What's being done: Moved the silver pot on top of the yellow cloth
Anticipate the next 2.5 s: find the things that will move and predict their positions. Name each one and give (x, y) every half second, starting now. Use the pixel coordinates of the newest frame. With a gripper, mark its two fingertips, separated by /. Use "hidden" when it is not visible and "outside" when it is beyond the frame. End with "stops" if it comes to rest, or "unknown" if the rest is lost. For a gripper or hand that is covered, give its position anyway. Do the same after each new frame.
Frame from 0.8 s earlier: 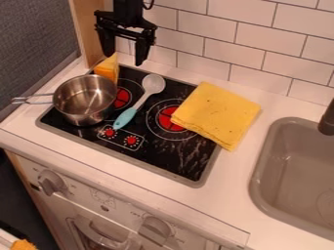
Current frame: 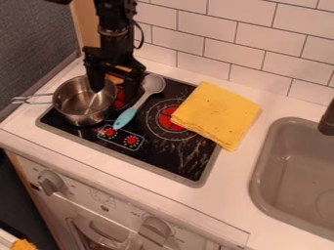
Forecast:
silver pot: (83, 100) (80, 99) (79, 92) (81, 74) (153, 96) (190, 110)
black robot gripper: (97, 91)/(129, 101) (98, 99)/(117, 106) (103, 97)/(112, 102) (110, 80)/(117, 85) (177, 108)/(183, 115) (210, 125)/(216, 133)

